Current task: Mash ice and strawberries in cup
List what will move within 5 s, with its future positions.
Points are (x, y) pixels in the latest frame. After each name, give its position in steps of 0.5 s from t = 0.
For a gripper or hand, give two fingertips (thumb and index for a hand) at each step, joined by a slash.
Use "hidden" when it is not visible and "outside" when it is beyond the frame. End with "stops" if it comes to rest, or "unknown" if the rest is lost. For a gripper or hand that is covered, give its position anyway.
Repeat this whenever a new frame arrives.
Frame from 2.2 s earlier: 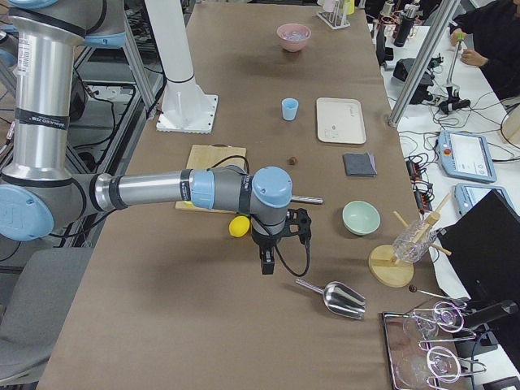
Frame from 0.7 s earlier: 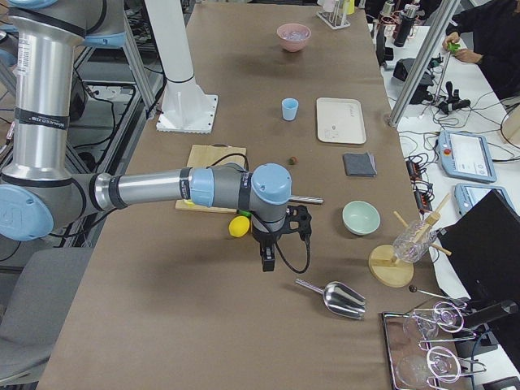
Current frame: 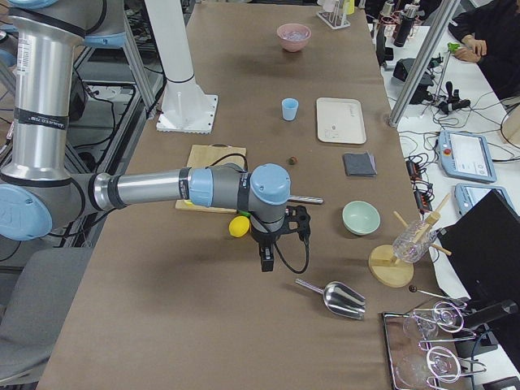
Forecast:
hand on the left: (474, 47)/(479, 54) (472, 45)/(477, 53) (471, 43)/(476, 51) (471, 39)/(478, 44) (472, 36)/(479, 39) (471, 39)/(478, 42) (469, 42)/(477, 46) stops
hand on the right: (460, 48)/(453, 52) (464, 45)/(458, 49) (469, 43)/(463, 47) (476, 37)/(467, 42) (481, 33)/(470, 38) (475, 38)/(466, 42) (469, 42)/(462, 46) (465, 45)/(460, 48) stops
robot's left gripper: outside/(292, 3) outside/(292, 4) outside/(292, 4) outside/(291, 4) (295, 2)/(294, 8) (293, 14)/(295, 19) (287, 27)/(290, 31) (285, 33)/(288, 37) (284, 38)/(286, 42) stops
robot's right gripper: (263, 239)/(266, 267) (263, 239)/(266, 268) (263, 239)/(266, 268) (263, 240)/(265, 268) (262, 242)/(264, 271) (259, 241)/(260, 270) (257, 237)/(258, 266) stops

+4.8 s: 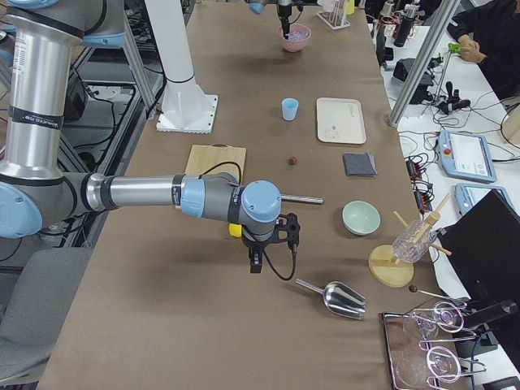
clear ice cube: (287, 37) (288, 35) (290, 33) (291, 36) (293, 54) (293, 71) (292, 87) (292, 100) hidden hidden hidden
robot's left gripper: (284, 41)/(285, 44) (285, 42)/(286, 44) (285, 39)/(285, 40) (293, 33)/(293, 34) (296, 50)/(296, 51) (291, 84)/(291, 86) (291, 99)/(291, 100) (291, 98)/(292, 103) (302, 76)/(305, 81) (302, 48)/(308, 52) (294, 31)/(301, 35)
robot's right gripper: (254, 237)/(255, 266) (254, 237)/(254, 266) (254, 235)/(255, 264) (255, 234)/(256, 263) (256, 234)/(257, 263) (257, 234)/(258, 263) (256, 233)/(258, 263) (256, 233)/(258, 262) (257, 232)/(259, 261) (259, 230)/(263, 259) (270, 214)/(277, 241)

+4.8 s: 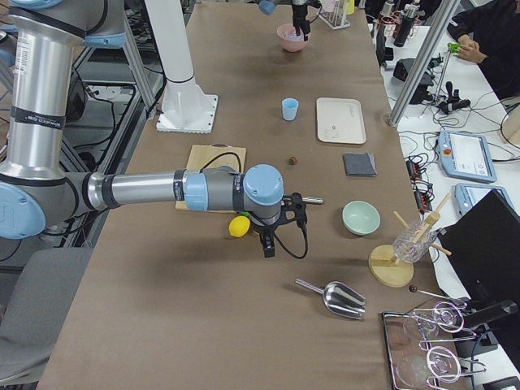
robot's left gripper: (297, 37)/(304, 42) (287, 27)/(295, 32) (285, 26)/(294, 30) (285, 32)/(294, 35) (283, 37)/(293, 39) (282, 41)/(292, 43) (282, 43)/(291, 46) (282, 46)/(289, 47) (284, 44)/(287, 45) (289, 33)/(292, 34) (295, 37)/(298, 38)
robot's right gripper: (264, 221)/(270, 248) (274, 210)/(281, 237) (275, 208)/(282, 234) (276, 207)/(284, 233) (276, 206)/(284, 233) (277, 206)/(284, 232) (276, 205)/(284, 231) (276, 205)/(283, 231) (274, 204)/(281, 230) (272, 203)/(278, 230) (271, 201)/(278, 228)

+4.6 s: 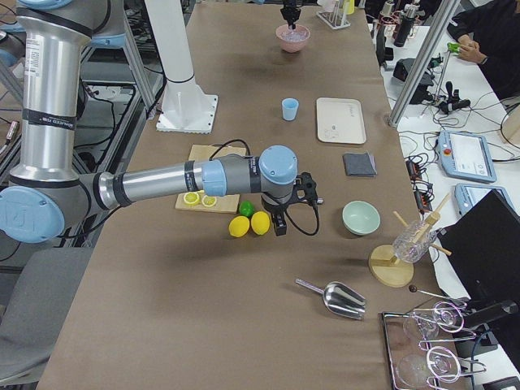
clear ice cube: (292, 29) (291, 47) (290, 64) (289, 80) (287, 93) (291, 98) hidden hidden hidden hidden hidden
robot's left gripper: (290, 32)/(293, 33) (294, 43)/(297, 43) (290, 65)/(292, 66) (288, 83)/(290, 84) (286, 95)/(288, 97) (289, 100)/(291, 102) (289, 93)/(295, 98) (298, 70)/(298, 77) (303, 44)/(298, 52) (300, 25)/(295, 33) (296, 25)/(297, 32)
robot's right gripper: (271, 203)/(278, 229) (271, 201)/(278, 227) (271, 198)/(278, 224) (270, 198)/(277, 224) (268, 199)/(275, 226) (266, 201)/(273, 228) (266, 201)/(273, 228) (265, 199)/(273, 226) (262, 201)/(270, 227) stops

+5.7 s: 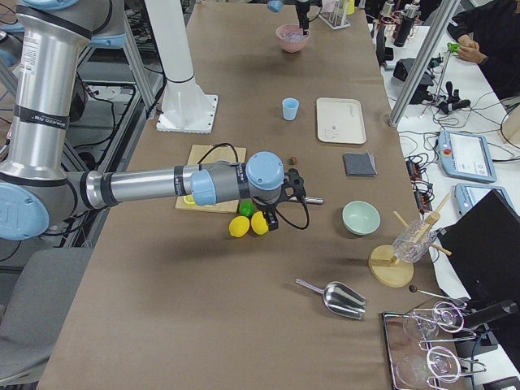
clear ice cube: (303, 36) (303, 35) (304, 34) (304, 39) (304, 48) (305, 58) (301, 70) (297, 84) hidden hidden hidden
robot's left gripper: (300, 32)/(303, 38) (299, 32)/(303, 38) (300, 35)/(302, 38) (302, 32)/(303, 34) (306, 25)/(307, 26) (304, 47)/(305, 48) (296, 77)/(297, 79) (290, 94)/(291, 95) (285, 99)/(287, 101) (287, 84)/(292, 89) (291, 59)/(292, 64)
robot's right gripper: (262, 197)/(270, 223) (262, 196)/(271, 222) (261, 197)/(270, 222) (260, 197)/(269, 223) (260, 197)/(268, 223) (260, 197)/(269, 223) (261, 195)/(270, 221) (267, 179)/(277, 204) (277, 151)/(287, 174) (280, 133)/(290, 152) (281, 137)/(290, 152)

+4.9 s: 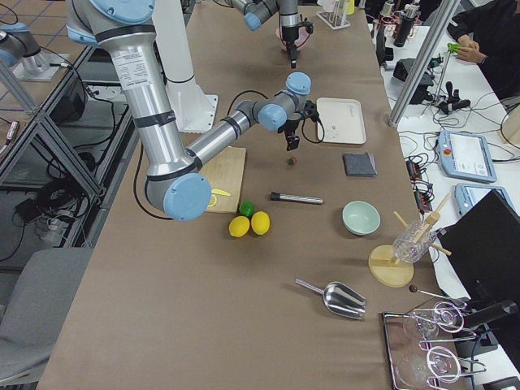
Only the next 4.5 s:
red strawberry: (292, 161) (292, 161) (295, 156) (297, 151) (299, 142) (299, 115) (293, 105) (290, 100) hidden hidden
robot's left gripper: (290, 64)/(292, 69) (288, 41)/(287, 47) (286, 38)/(286, 44) (287, 38)/(286, 44) (293, 26)/(290, 33) (295, 8)/(291, 16) (294, 4)/(290, 12) (294, 3)/(290, 12) (293, 4)/(289, 12) outside/(290, 4)
robot's right gripper: (281, 135)/(289, 151) (288, 146)/(295, 160) (291, 153)/(297, 163) (293, 158)/(296, 163) (299, 138)/(301, 143) (297, 106)/(299, 111) (289, 96)/(291, 101) (290, 96)/(292, 101) (292, 92)/(295, 105) (304, 109)/(307, 125)

